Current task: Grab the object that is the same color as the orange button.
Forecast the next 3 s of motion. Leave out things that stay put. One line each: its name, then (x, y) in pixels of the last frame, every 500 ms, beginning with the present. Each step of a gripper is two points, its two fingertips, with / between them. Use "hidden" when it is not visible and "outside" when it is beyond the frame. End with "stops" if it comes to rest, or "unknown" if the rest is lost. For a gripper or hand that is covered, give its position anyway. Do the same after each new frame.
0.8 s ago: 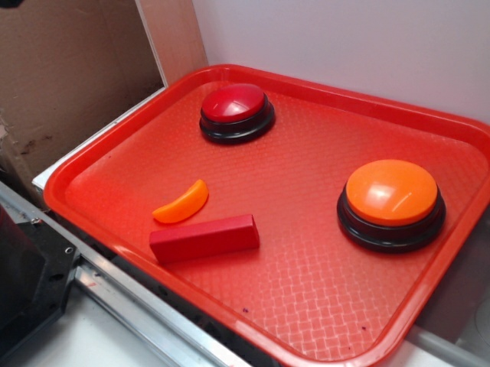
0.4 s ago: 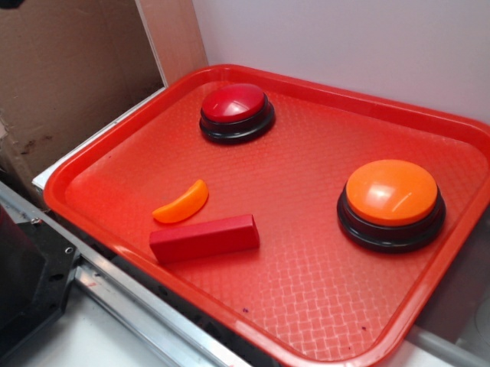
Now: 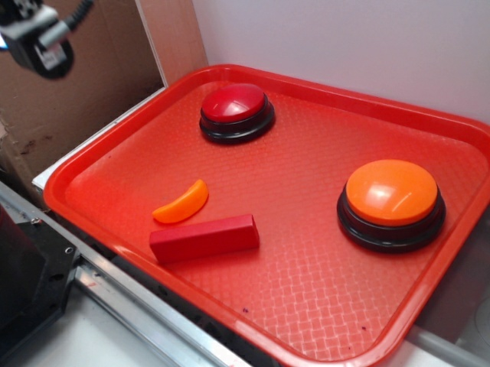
orange toy fruit slice: (182, 203) (182, 203) (182, 203) (180, 205) (177, 208) (171, 210) (159, 202)
robot's right gripper: (16, 45)/(56, 63) (73, 121)/(124, 141) (106, 170)/(163, 176) (143, 203)/(196, 205) (162, 219)/(208, 222) (171, 218)/(198, 219) (163, 213)/(189, 215)

